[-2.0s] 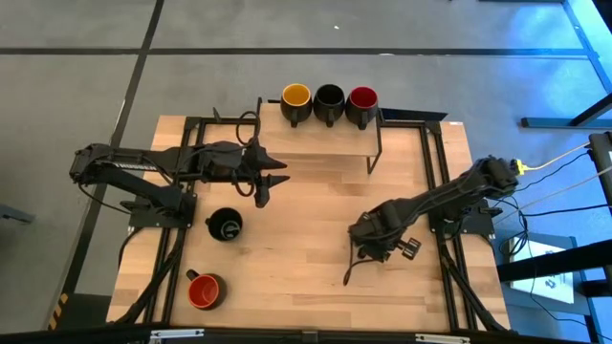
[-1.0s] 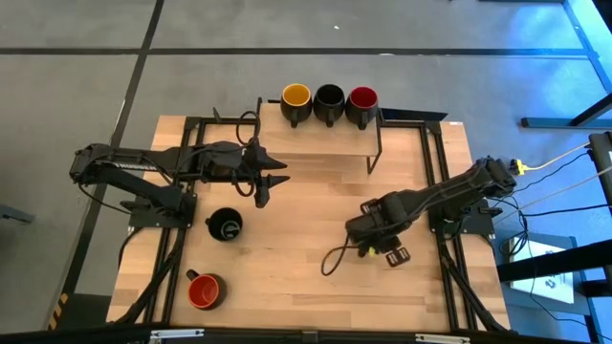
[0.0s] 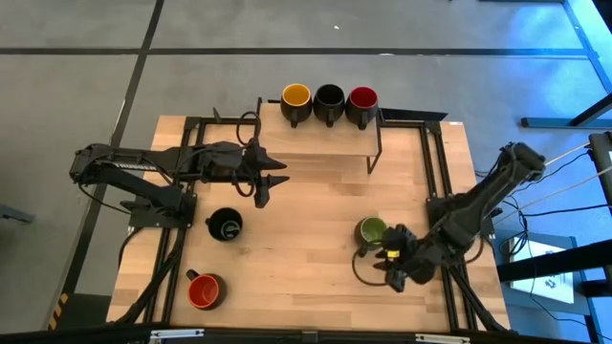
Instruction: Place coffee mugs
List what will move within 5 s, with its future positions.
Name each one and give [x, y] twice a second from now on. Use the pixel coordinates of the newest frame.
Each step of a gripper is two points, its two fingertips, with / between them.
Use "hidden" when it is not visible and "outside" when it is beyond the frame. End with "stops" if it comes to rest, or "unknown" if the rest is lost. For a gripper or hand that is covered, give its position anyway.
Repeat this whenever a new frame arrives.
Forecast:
robot's right gripper: [374, 266]/[376, 258] [366, 270]/[369, 262] [357, 265]/[361, 258] [352, 253]/[357, 247] [349, 245]/[351, 243] [352, 256]/[356, 251] [352, 257]/[356, 251] [354, 255]/[358, 249] [351, 252]/[359, 242] [346, 243]/[353, 235] [347, 242]/[347, 241]

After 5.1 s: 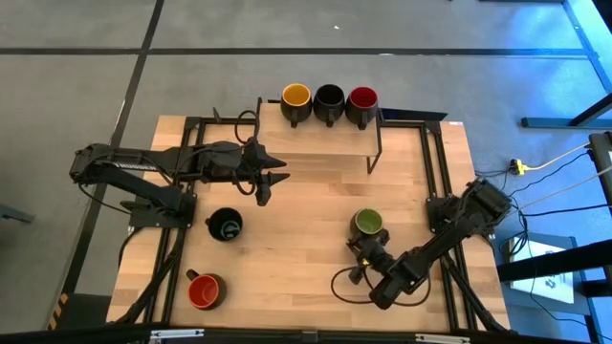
black mug with green interior: [366, 226] [374, 220] [370, 211] [369, 195] [367, 172] [363, 150] [362, 141] stops
robot's right gripper: [347, 243]/[348, 242] [358, 240]/[358, 239] [360, 233]/[360, 233] [357, 224]/[358, 223] [358, 198]/[358, 198] [355, 173]/[355, 173] [355, 164]/[355, 164] [356, 163]/[356, 163] [356, 162]/[357, 160] [357, 163]/[358, 157] [359, 163]/[361, 155]

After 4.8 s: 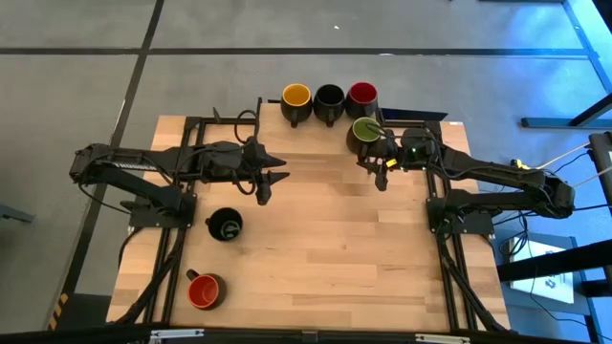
black mug with orange-red interior: [207, 290] [207, 290] [207, 290] [207, 290] [207, 290] [207, 290] [207, 290] [207, 290] [207, 290] [208, 292] [244, 278]
robot's left gripper: [287, 164]/[289, 173] [287, 164]/[289, 173] [287, 164]/[289, 173] [287, 164]/[289, 173] [287, 173]/[289, 183] [255, 204]/[258, 213] [215, 207]/[220, 215] [206, 259]/[206, 268] [201, 271]/[203, 281] [207, 274]/[208, 283] [238, 273]/[238, 274]
robot's right gripper: [357, 163]/[359, 155] [362, 165]/[365, 157] [369, 160]/[372, 152] [373, 170]/[375, 163] [367, 204]/[369, 197] [363, 222]/[365, 215] [356, 228]/[358, 221] [356, 232]/[358, 225] [356, 229]/[358, 222] [359, 236]/[361, 229] [377, 262]/[378, 253]

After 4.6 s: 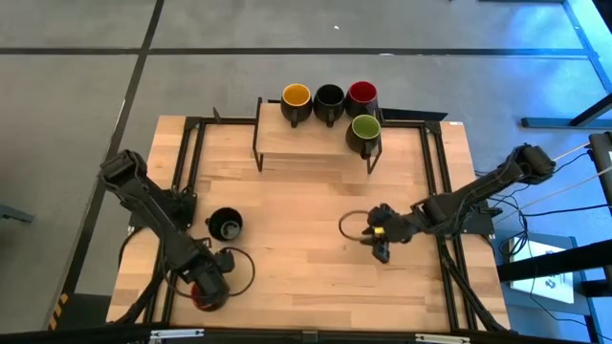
black mug with orange-red interior: [208, 292] [253, 275] [297, 257] [316, 254] [317, 255] [317, 253] [314, 250] [308, 246] [306, 243] stops
robot's left gripper: [210, 275]/[211, 281] [252, 266]/[252, 267] [300, 239]/[300, 240] [310, 241]/[311, 242] [312, 238]/[312, 239] [312, 238]/[313, 239] [304, 235]/[305, 235] [300, 230]/[301, 232] [304, 228]/[307, 234] [291, 248]/[291, 255] [279, 221]/[279, 228]
robot's right gripper: [361, 242]/[363, 235] [381, 262]/[382, 253] [388, 266]/[389, 258] [387, 263]/[389, 256] [386, 262]/[388, 254] [384, 259]/[387, 251] [384, 258]/[387, 250] [384, 257]/[387, 250] [385, 259]/[387, 251] [379, 274]/[380, 266] [352, 283]/[353, 277]

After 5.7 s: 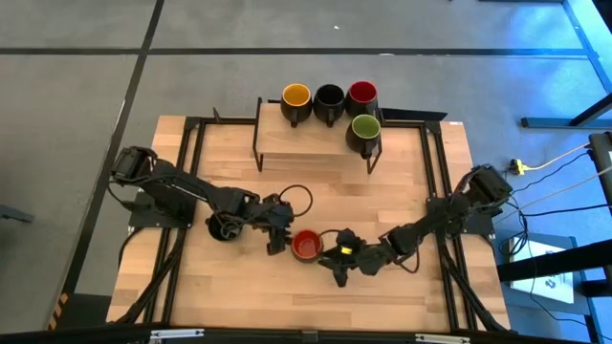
black mug with orange-red interior: [306, 246] [304, 242] [304, 242] [306, 240] [307, 233] [312, 236] [312, 236] [312, 236] [310, 234] [313, 202] [320, 162]
robot's left gripper: [290, 227]/[291, 233] [288, 240]/[289, 246] [285, 241]/[285, 247] [291, 234]/[291, 240] [293, 244]/[294, 250] [290, 242]/[290, 248] [290, 241]/[290, 247] [289, 244]/[289, 249] [273, 244]/[273, 249] [243, 217]/[242, 223] [240, 212]/[237, 218]
robot's right gripper: [318, 261]/[321, 255] [318, 239]/[323, 233] [325, 258]/[327, 250] [323, 258]/[326, 251] [321, 228]/[325, 222] [333, 248]/[336, 239] [339, 239]/[344, 225] [329, 236]/[330, 224] [329, 237]/[329, 235] [326, 218]/[328, 215] [331, 175]/[334, 174]

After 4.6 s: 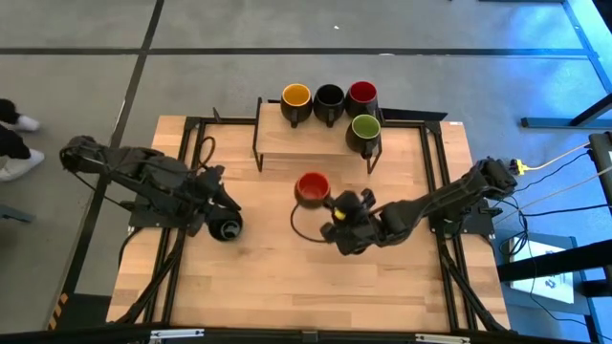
black mug with orange-red interior: [314, 191] [322, 151] [325, 144] [328, 138] stops
robot's left gripper: [241, 211]/[239, 217] [239, 212]/[237, 218] [240, 211]/[237, 217] [240, 211]/[237, 217] [240, 211]/[238, 217] [240, 211]/[238, 217] [240, 211]/[238, 217] [240, 211]/[237, 217] [240, 211]/[237, 217] [244, 203]/[242, 210] [221, 216]/[220, 225]
robot's right gripper: [328, 205]/[330, 203] [332, 169]/[335, 168] [338, 156]/[340, 156] [338, 154]/[340, 154] [337, 152]/[341, 152] [337, 150]/[341, 150] [333, 152]/[344, 151] [334, 152]/[345, 151] [331, 152]/[342, 150] [315, 204]/[322, 195] [306, 228]/[313, 219]

